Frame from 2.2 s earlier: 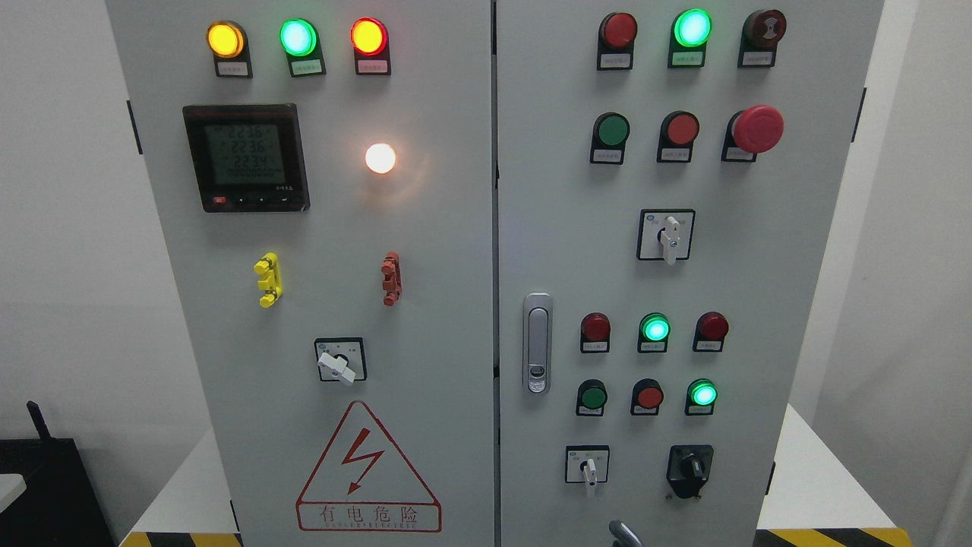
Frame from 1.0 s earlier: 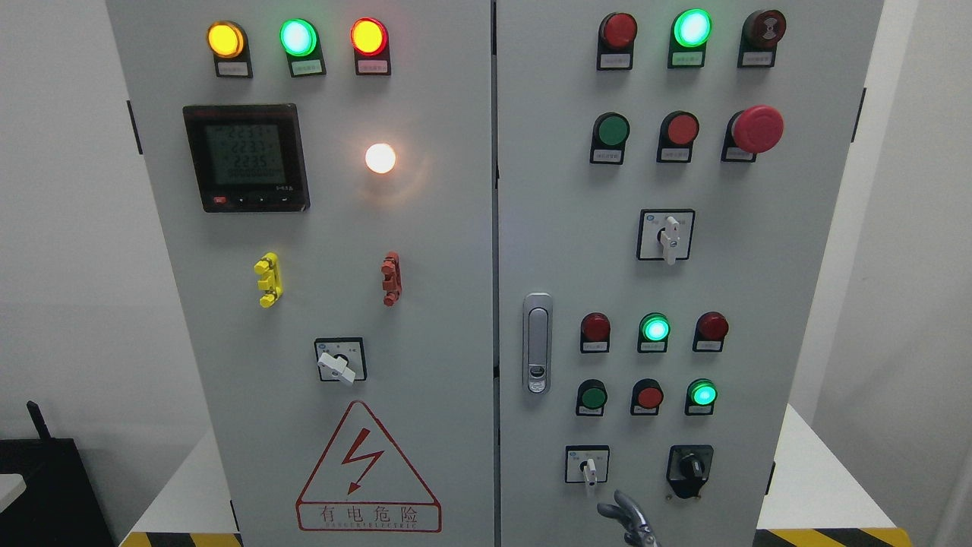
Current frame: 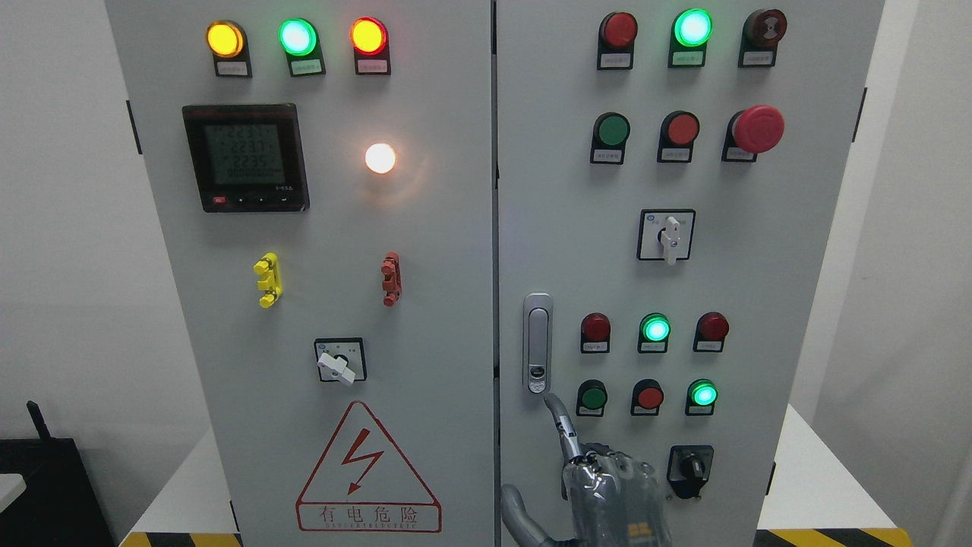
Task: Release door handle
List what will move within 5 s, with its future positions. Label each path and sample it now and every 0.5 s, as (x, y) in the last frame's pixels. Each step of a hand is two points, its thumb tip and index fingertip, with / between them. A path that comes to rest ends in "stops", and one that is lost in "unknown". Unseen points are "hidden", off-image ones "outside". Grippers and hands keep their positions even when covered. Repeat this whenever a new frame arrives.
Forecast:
five-fingered robot hand: (509, 489)/(548, 398) (500, 480)/(536, 389) (501, 475)/(537, 386) (502, 470)/(537, 383) (503, 468)/(537, 380) (503, 470)/(538, 382) (503, 472)/(537, 382) (504, 470)/(537, 381) (505, 466)/(542, 381) (510, 460)/(545, 401) (515, 451)/(548, 428)

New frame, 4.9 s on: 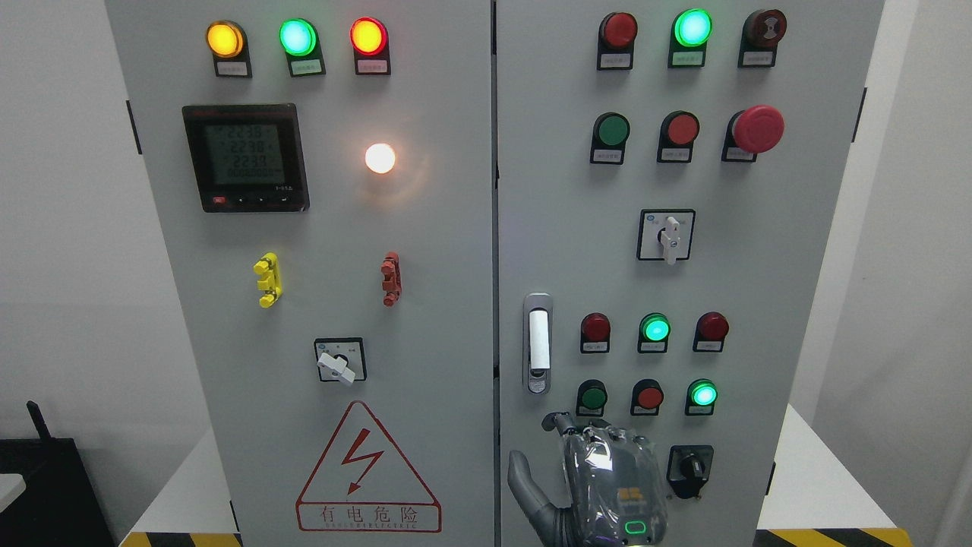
five-fingered robot hand: (515, 454)/(547, 422) (514, 434)/(556, 447) (519, 411)/(569, 446) (525, 391)/(575, 427) (527, 377)/(577, 415) (528, 372)/(579, 411) (527, 370)/(579, 410) (528, 369)/(579, 410) (532, 367)/(583, 410) (537, 365)/(587, 409) (546, 364)/(594, 407)

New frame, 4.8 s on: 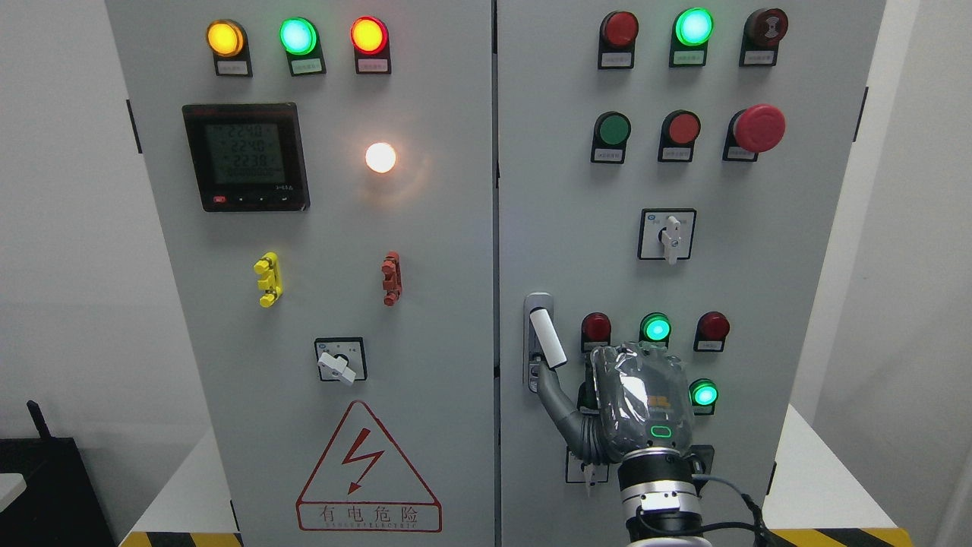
five-fingered robot hand: (542, 365)/(591, 407) (551, 363)/(598, 406) (559, 362)/(606, 403) (565, 358)/(611, 398) (571, 354)/(617, 392) (573, 349)/(620, 387) (575, 346)/(622, 385) (576, 344)/(623, 384) (576, 347)/(624, 389) (587, 374)/(633, 406) (605, 412)/(646, 398)

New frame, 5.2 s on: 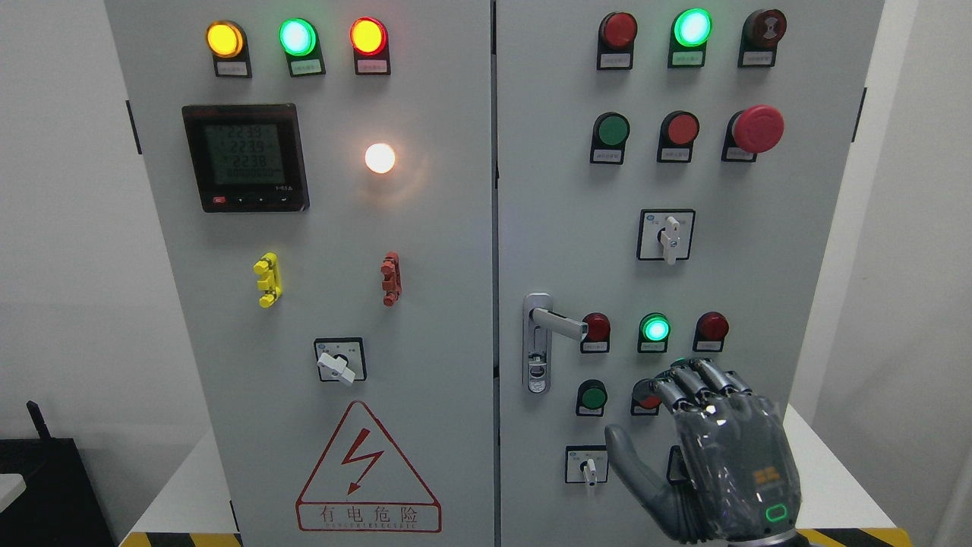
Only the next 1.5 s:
five-fingered robot hand: (614, 430)/(652, 386) (648, 425)/(676, 339) (658, 423)/(689, 333) (667, 421)/(703, 327)

